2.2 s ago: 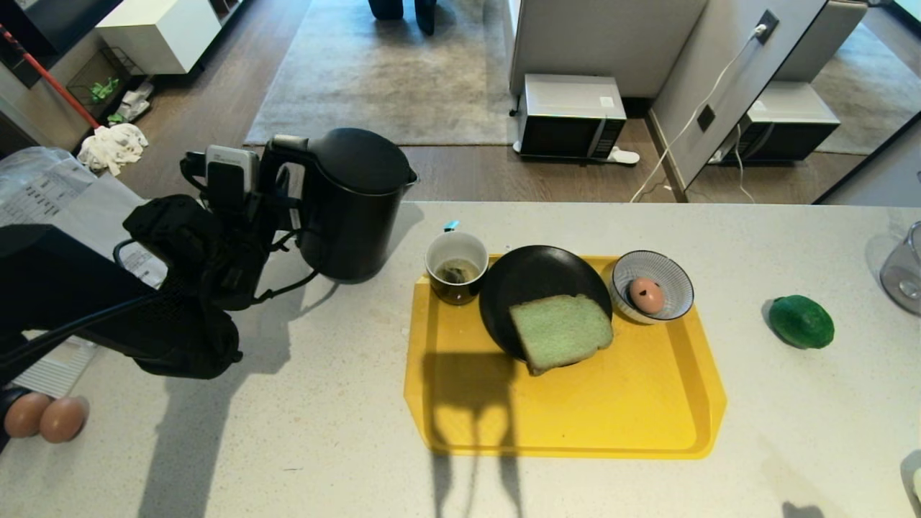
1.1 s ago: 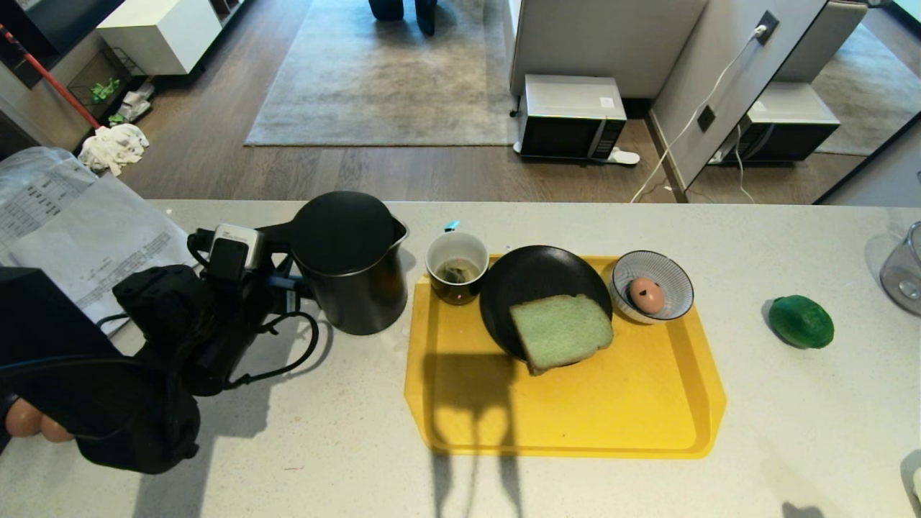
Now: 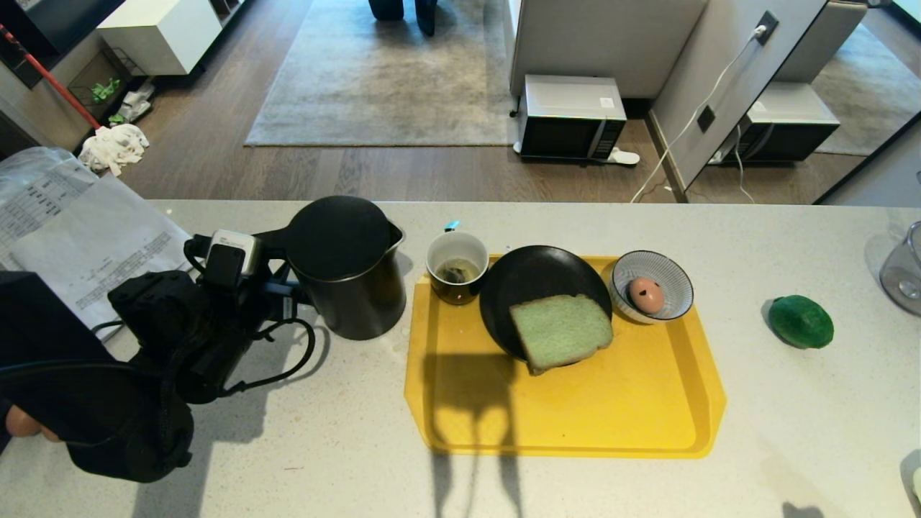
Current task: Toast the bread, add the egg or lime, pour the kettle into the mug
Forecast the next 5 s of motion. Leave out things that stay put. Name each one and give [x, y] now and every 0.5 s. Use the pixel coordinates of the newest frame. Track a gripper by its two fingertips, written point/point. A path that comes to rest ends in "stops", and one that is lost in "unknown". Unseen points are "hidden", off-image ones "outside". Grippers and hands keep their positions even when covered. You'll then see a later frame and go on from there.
robot's left gripper: [271, 259]/[287, 263] [271, 262]/[287, 265] [252, 268]/[300, 277] [236, 283]/[302, 298] [201, 297]/[283, 319] [114, 278]/[228, 310] [48, 225]/[169, 257] [63, 251]/[71, 254] [168, 237]/[170, 237] [241, 242]/[243, 242] [292, 220]/[293, 220]

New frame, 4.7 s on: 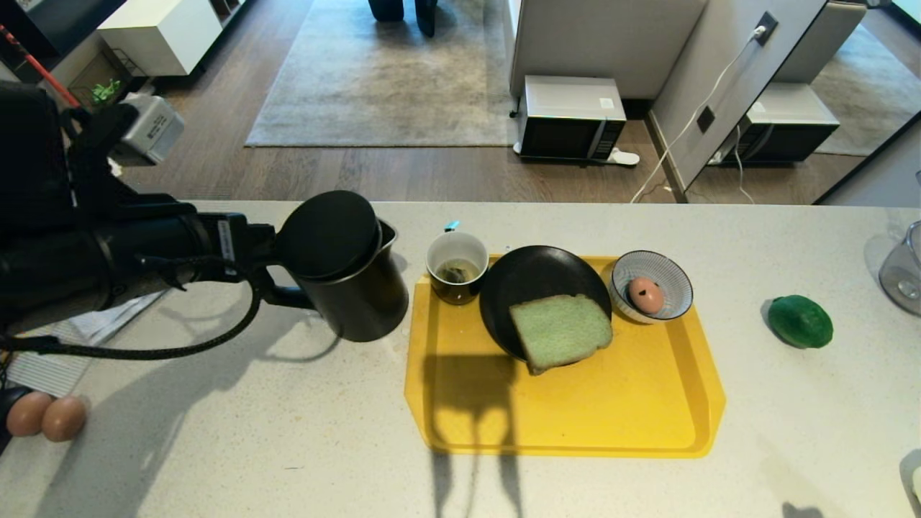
robot's left gripper: [266, 229]/[268, 230] [312, 222]/[313, 222] [341, 237]/[343, 237] [310, 217]/[311, 217] [188, 180]/[189, 180] outside outside outside outside outside outside

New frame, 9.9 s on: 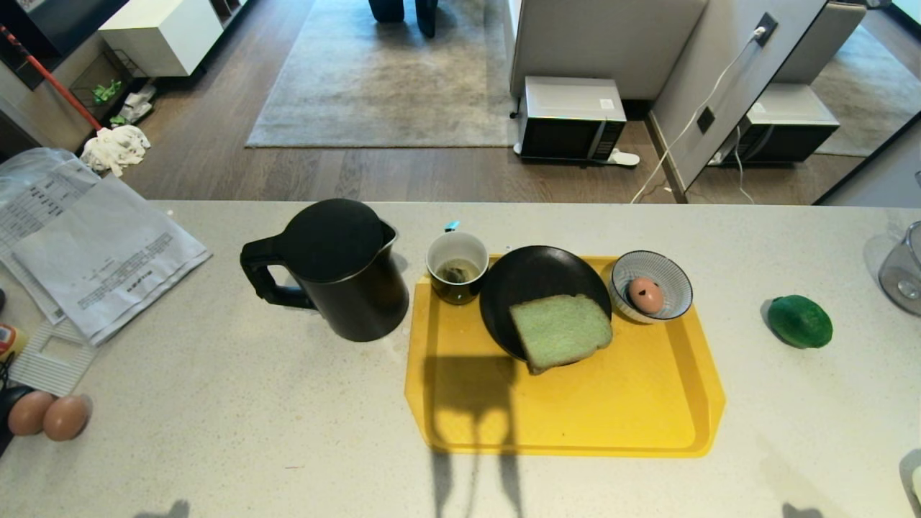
black electric kettle: [338, 268] [338, 268] [338, 268] [342, 271] [345, 275] [356, 287] [362, 299] stops
yellow plastic tray: [563, 361] [563, 361] [563, 361] [561, 362] [559, 364] [555, 371] stops

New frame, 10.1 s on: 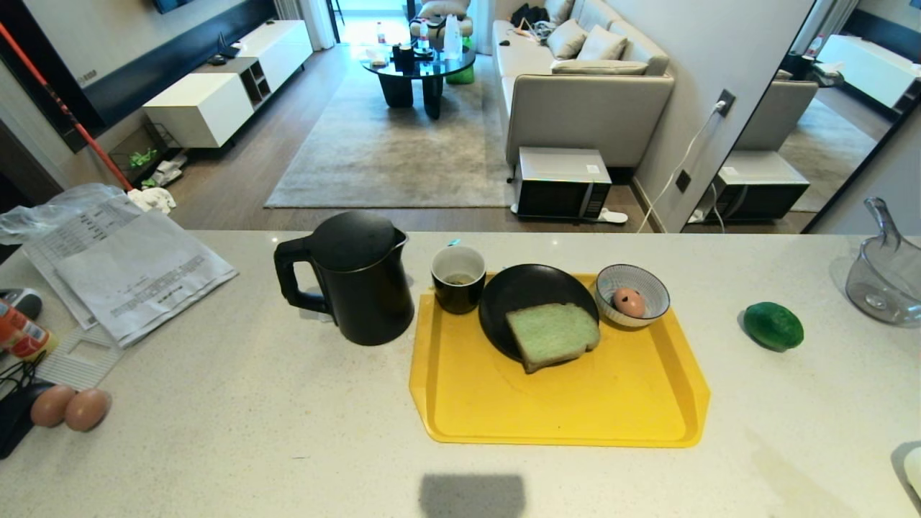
robot's right gripper: outside [830, 444]/[832, 443] [692, 441]/[693, 440] [622, 484]/[623, 482] [549, 513]/[550, 511] [521, 509]/[522, 508] [524, 482]/[525, 481] [534, 462]/[535, 461] [532, 461]/[533, 460] [540, 452]/[541, 452] [536, 443]/[537, 442]

